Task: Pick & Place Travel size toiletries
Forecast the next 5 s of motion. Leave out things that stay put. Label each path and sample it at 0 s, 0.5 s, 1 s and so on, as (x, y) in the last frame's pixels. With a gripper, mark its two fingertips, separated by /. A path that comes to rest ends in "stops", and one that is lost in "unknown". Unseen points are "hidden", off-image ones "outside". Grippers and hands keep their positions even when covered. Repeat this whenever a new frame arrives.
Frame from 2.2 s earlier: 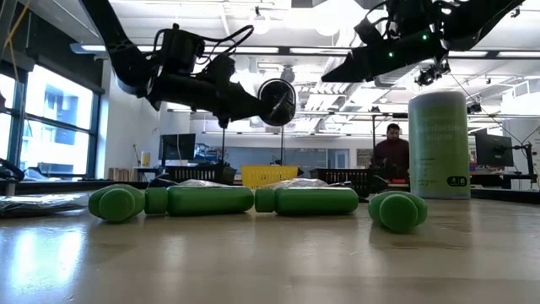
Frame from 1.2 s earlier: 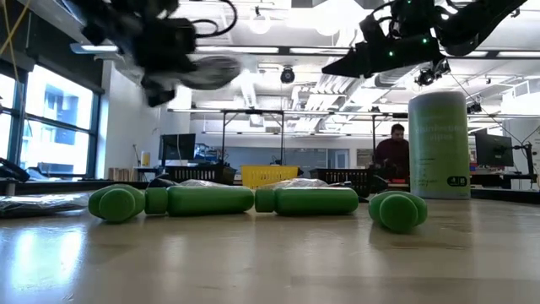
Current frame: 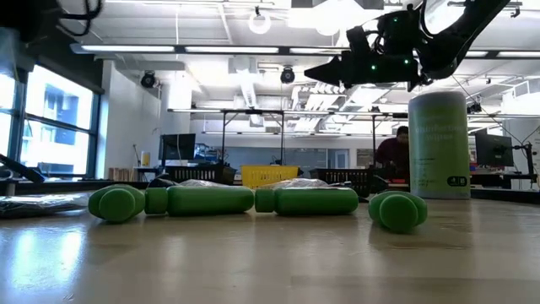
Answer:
robot's left gripper: outside outside outside outside outside outside (95, 94)/(95, 93) (41, 125)/(41, 125) (60, 149)/(60, 149) (59, 185)/(59, 185) outside

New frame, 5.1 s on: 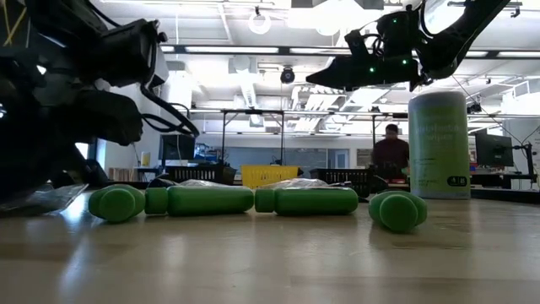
flat shiny plastic packet: (40, 200) (94, 195) (137, 192) stops
crinkled clear plastic pouch: (202, 186) (211, 185) (219, 184) stops
robot's left gripper: outside (120, 204)/(120, 204) (172, 164)/(172, 164) (131, 152)/(131, 152) (118, 161)/(122, 158) (110, 173)/(129, 165) (113, 169)/(131, 161) (99, 193)/(119, 184) (99, 204)/(120, 193) (121, 182)/(139, 167) (103, 194)/(122, 183)

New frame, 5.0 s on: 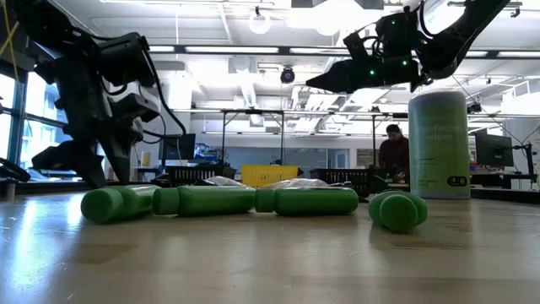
robot's left gripper: (103, 194)/(122, 183) (117, 199)/(134, 188) (137, 196)/(153, 182) (142, 199)/(158, 184) (150, 192)/(154, 188) (151, 189)/(151, 189) (148, 187)/(148, 187) (141, 191)/(141, 191) stops
robot's right gripper: (307, 83)/(310, 84) (307, 83)/(310, 83) (307, 83)/(310, 83) (307, 83)/(310, 84) (307, 83)/(310, 84) (307, 83)/(310, 83) (307, 83)/(310, 84) (307, 83)/(310, 83) (307, 84)/(311, 84) (308, 91)/(313, 91) (315, 97)/(321, 96)

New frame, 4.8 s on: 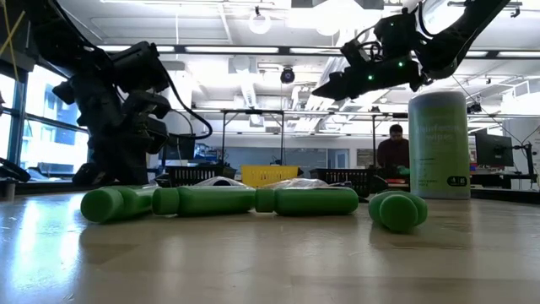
flat shiny plastic packet: (138, 189) (138, 189) (139, 188) (141, 187) (133, 176) (88, 128) (43, 80) (3, 59) hidden hidden hidden
robot's left gripper: (142, 193)/(142, 193) (142, 193)/(142, 193) (141, 193)/(141, 193) (140, 192)/(140, 192) (159, 175)/(159, 175) (154, 86)/(154, 86) (57, 7)/(57, 7) outside outside outside outside
robot's right gripper: (313, 93)/(319, 92) (318, 99)/(324, 98) (319, 100)/(326, 99) stops

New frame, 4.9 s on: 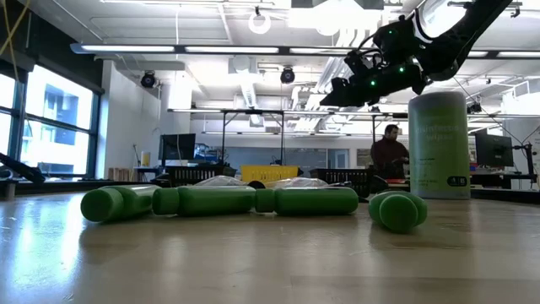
robot's left gripper: outside outside outside (76, 109)/(75, 109) (114, 134)/(114, 134) (184, 126)/(184, 126) (205, 112)/(205, 112) (202, 107)/(202, 107) (202, 108)/(202, 108) (201, 112)/(201, 112) (200, 114)/(200, 114)
robot's right gripper: (320, 103)/(327, 104) (320, 103)/(327, 103) (320, 103)/(327, 103) (315, 96)/(321, 97) (309, 89)/(314, 93) (307, 93)/(313, 97) (315, 98)/(321, 102) (308, 94)/(314, 99) (313, 96)/(315, 104) (313, 130)/(314, 137) (315, 167)/(315, 168)

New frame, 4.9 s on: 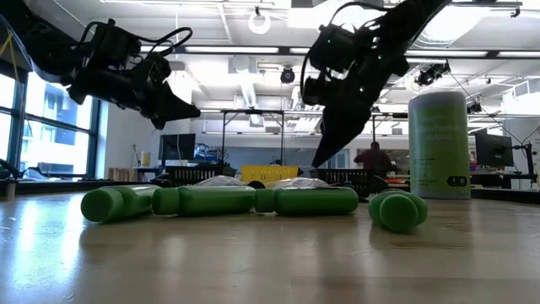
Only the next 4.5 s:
thin black comb: (334, 188) (334, 188) (335, 185) (337, 180) (337, 174) (313, 153) (288, 133) (274, 127) (272, 137) (271, 141)
robot's left gripper: (200, 113)/(200, 113) (199, 117)/(199, 117) (199, 117)/(199, 117) (199, 117)/(199, 117) (199, 117)/(199, 117) (199, 118)/(199, 118) (199, 122)/(199, 122) stops
robot's right gripper: (315, 165)/(314, 166) (316, 185)/(316, 184) (324, 194)/(323, 193) (328, 197)/(327, 197) (321, 171)/(320, 171) (276, 98)/(281, 101) (266, 99)/(271, 103) (252, 114)/(256, 118) (257, 125)/(260, 129) (259, 129)/(262, 133)

